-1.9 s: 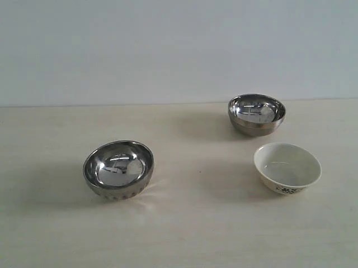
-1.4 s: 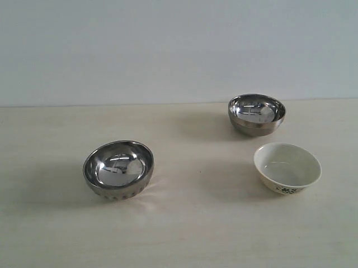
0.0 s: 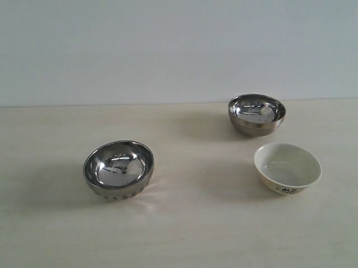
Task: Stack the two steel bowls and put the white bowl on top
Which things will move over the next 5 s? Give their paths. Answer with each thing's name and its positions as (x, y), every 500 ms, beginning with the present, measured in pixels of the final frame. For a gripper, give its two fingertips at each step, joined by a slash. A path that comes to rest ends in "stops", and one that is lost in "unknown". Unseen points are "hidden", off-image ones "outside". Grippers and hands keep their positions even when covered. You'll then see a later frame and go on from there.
smooth steel bowl: (257, 114) (257, 114) (257, 114) (257, 114) (256, 115) (253, 118) (251, 120) (219, 154) (209, 176) (208, 183) (208, 184)
robot's right gripper: outside (290, 33)/(301, 38) (268, 90)/(284, 97) (278, 107)/(294, 114) (269, 113)/(281, 118) (269, 102)/(269, 102) (281, 99)/(281, 100) (244, 148)/(245, 148) (235, 174)/(236, 174) (227, 173)/(245, 173) (217, 140)/(235, 139)

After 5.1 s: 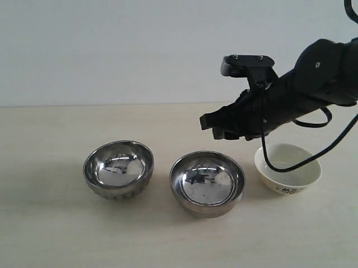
dimpled steel bowl: (119, 170) (119, 170) (119, 170) (119, 171) (114, 179) (104, 154) (155, 122) (208, 155) (209, 159) (209, 172) (208, 174)
robot's right gripper: (214, 134)/(231, 133) (157, 136)/(174, 131) (146, 155)/(161, 149) (142, 164)/(158, 158) (138, 168)/(141, 167) (131, 139)/(132, 139) (180, 111)/(181, 111) (230, 143)/(231, 143) (231, 147)/(232, 147) (231, 156)/(232, 155) (225, 159)/(237, 158)

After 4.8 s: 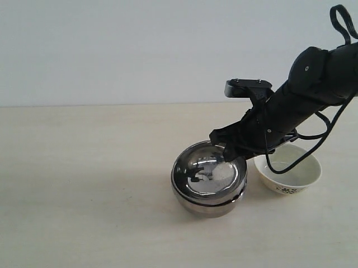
white ceramic bowl: (288, 168) (288, 168) (288, 168) (288, 168) (288, 168) (288, 168) (288, 168) (288, 168) (286, 168) (282, 150) (252, 131)
robot's right gripper: (224, 157)/(239, 156) (225, 161)/(238, 160) (231, 162)/(232, 162) (223, 164)/(241, 163) (241, 143)/(260, 140) (292, 121)/(314, 121) (297, 136)/(318, 137) (312, 149)/(333, 151) (306, 170)/(316, 171) (312, 151)/(312, 151) (283, 121)/(283, 121)

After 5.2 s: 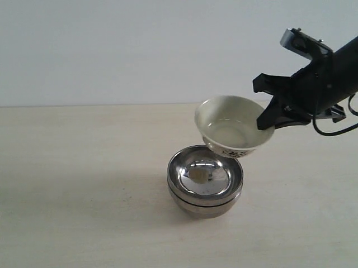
white ceramic bowl: (234, 126) (214, 131) (213, 131) (207, 146) (208, 160) (214, 164) (208, 163) (207, 175) stops
robot's right gripper: (261, 124)/(261, 125) (241, 128)/(241, 128) (240, 128)/(241, 129) (225, 141)/(225, 141) (235, 150)/(236, 150) (240, 158)/(240, 158) (232, 155)/(232, 155) (219, 153)/(245, 157) (237, 158)/(237, 158) stops

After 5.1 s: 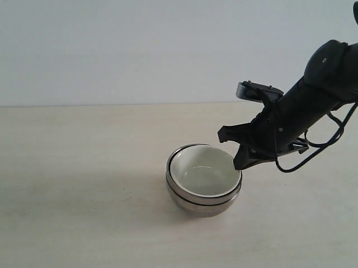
robot's right gripper: (237, 166)/(237, 166) (238, 149)/(238, 149) (299, 136)/(299, 136) (331, 165)/(332, 165) (332, 167)/(332, 167) outside outside outside outside outside outside

